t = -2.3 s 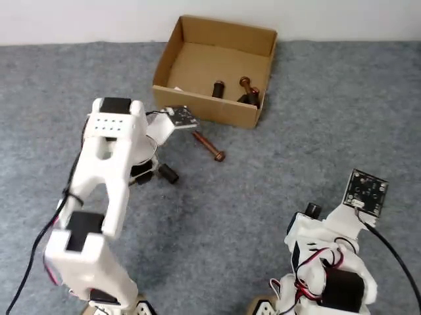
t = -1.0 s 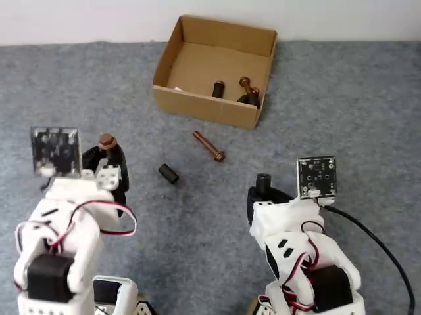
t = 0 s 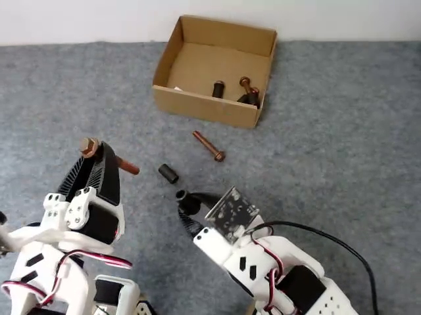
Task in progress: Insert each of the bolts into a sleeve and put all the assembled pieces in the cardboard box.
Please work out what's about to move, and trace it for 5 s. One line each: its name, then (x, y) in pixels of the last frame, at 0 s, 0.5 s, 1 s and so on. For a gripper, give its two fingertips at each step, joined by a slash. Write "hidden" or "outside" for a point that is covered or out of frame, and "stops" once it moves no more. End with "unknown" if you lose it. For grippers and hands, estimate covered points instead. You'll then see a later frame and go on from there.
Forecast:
copper bolt: (109, 157) (142, 173) (157, 183) (172, 197) (181, 202) (198, 196) (247, 167) (257, 133) (243, 66) (231, 73) hidden
black sleeve: (187, 201) (181, 203) (180, 201) (180, 201) (183, 202) (198, 196) (247, 169) (257, 135) (243, 66) (231, 73) hidden
left gripper: (89, 152)/(103, 143) (123, 164)/(139, 157) (138, 171)/(152, 165) (153, 190)/(169, 187) (148, 192)/(174, 195) (128, 187)/(155, 193) (107, 196)/(116, 197) (112, 224)/(120, 225) stops
right gripper: (182, 208)/(194, 196) (174, 209)/(186, 196) (172, 208)/(184, 194) (172, 208)/(184, 194) (175, 209)/(187, 194) (190, 201)/(204, 188) (238, 169)/(256, 164) (247, 138)/(265, 134) (234, 69)/(251, 66) (223, 77)/(238, 75) (219, 83)/(243, 78)

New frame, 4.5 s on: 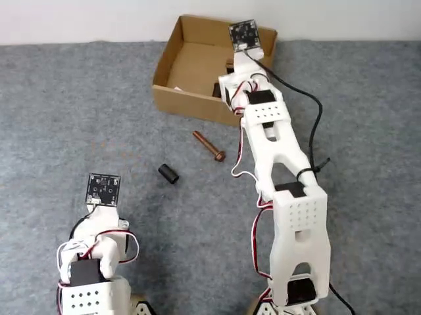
copper bolt: (231, 73) hidden hidden (229, 94) stops
black sleeve: (231, 73) hidden hidden hidden (230, 92) stops
left gripper: (112, 221)/(120, 222) (112, 221)/(120, 222) (111, 221)/(119, 222) (109, 221)/(117, 222) (87, 224)/(95, 222) stops
right gripper: (223, 77)/(238, 75) (219, 83)/(243, 78) (216, 93)/(239, 87) (191, 130)/(211, 121) (166, 179)/(183, 166) (165, 178)/(179, 168) (163, 177)/(176, 169) (164, 180)/(176, 172) (182, 186)/(195, 180) (227, 198)/(242, 195) (273, 210)/(289, 211)

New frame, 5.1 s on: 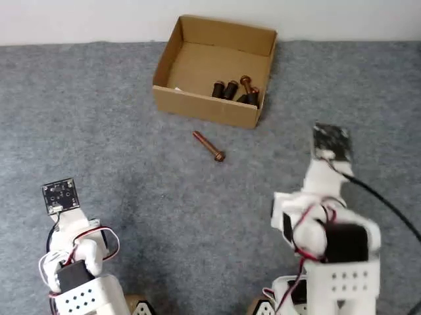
left gripper: (87, 224)/(95, 222) (89, 201)/(98, 201) (90, 178)/(100, 180) (117, 152)/(127, 154) (162, 122)/(171, 125) (182, 132)/(187, 143) (200, 138)/(201, 155) (207, 140)/(206, 157) (215, 143)/(213, 156) (218, 150)/(215, 163) (217, 150)/(219, 164)

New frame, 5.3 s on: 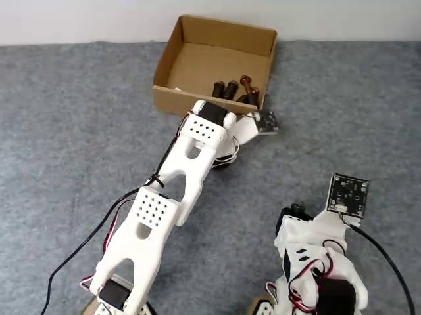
copper bolt: hidden hidden hidden (201, 155) (201, 155) (201, 155) (201, 155) hidden hidden hidden (185, 157)
left gripper: (217, 150)/(224, 165) (216, 144)/(231, 160) (216, 139)/(238, 156) (201, 137)/(219, 159) (195, 139)/(200, 161) (202, 143)/(203, 168) (205, 145)/(204, 174) (206, 151)/(205, 164) (205, 149)/(208, 158) (203, 143)/(210, 150) (188, 139)/(197, 143)

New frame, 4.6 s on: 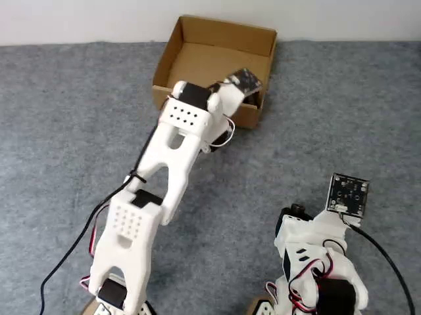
copper bolt: hidden (185, 157) (150, 167) (132, 167) (115, 166) (129, 174) (151, 184) (160, 189) (161, 191) (162, 191) (156, 180)
black sleeve: (297, 212) (297, 212) (274, 198) (244, 198) (213, 198) (187, 200) (178, 202) (178, 202) (178, 201) (177, 200) (189, 197)
left gripper: (202, 140)/(209, 146) (184, 139)/(193, 142) (141, 146)/(154, 148) (120, 152)/(134, 151) (98, 157)/(113, 154) (112, 166)/(126, 160) (134, 174)/(149, 168) (145, 176)/(159, 172) (147, 176)/(161, 173) (149, 174)/(163, 173) (142, 165)/(157, 162)
right gripper: (285, 211)/(305, 215) (285, 211)/(305, 215) (264, 196)/(282, 196) (233, 199)/(249, 193) (202, 202)/(216, 189) (178, 206)/(188, 190) (169, 208)/(178, 192) (169, 208)/(178, 192) (168, 208)/(177, 191) (168, 207)/(177, 191) (178, 202)/(190, 187)

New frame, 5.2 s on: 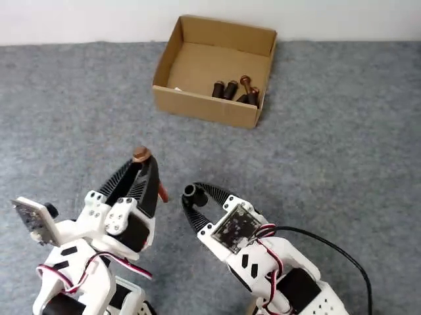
copper bolt: (152, 175) (168, 172) (176, 179) (182, 192) (187, 202) (188, 202) (188, 202) (209, 190) (239, 167) (257, 129) (274, 92)
black sleeve: (195, 196) (189, 201) (189, 201) (188, 202) (188, 202) (188, 202) (189, 202) (209, 190) (239, 167) (257, 129) (274, 92)
left gripper: (137, 161)/(152, 157) (153, 156)/(168, 154) (160, 163)/(176, 161) (168, 180)/(183, 181) (172, 193)/(186, 196) (165, 189)/(176, 192) (159, 185)/(165, 188) (127, 183)/(132, 186) (89, 184)/(95, 186) (96, 194)/(103, 196) (103, 204)/(111, 206)
right gripper: (185, 200)/(198, 186) (178, 205)/(191, 191) (178, 205)/(191, 191) (178, 206)/(191, 192) (178, 206)/(191, 192) (178, 206)/(191, 192) (178, 206)/(191, 191) (198, 191)/(214, 180) (229, 163)/(248, 157) (246, 125)/(266, 121) (263, 86)/(285, 84)

